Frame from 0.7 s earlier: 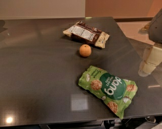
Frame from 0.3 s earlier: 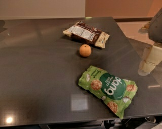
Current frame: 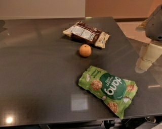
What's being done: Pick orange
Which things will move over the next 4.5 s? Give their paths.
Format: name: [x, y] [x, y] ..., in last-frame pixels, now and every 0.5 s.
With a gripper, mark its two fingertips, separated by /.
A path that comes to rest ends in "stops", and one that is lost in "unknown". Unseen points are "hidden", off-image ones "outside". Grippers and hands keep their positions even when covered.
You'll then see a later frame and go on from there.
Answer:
orange: [85, 51] [85, 51] [85, 51] [85, 51] [85, 51] [85, 51] [85, 52] [85, 52] [85, 49] [85, 44]
robot gripper: [139, 71]/[137, 29] [122, 65]/[120, 29] [110, 62]/[109, 30] [100, 60]/[100, 33] [91, 58]/[92, 36] [88, 58]/[89, 40] [85, 58]/[86, 45] [84, 58]/[85, 48] [84, 55]/[85, 45] [84, 50]/[85, 40]

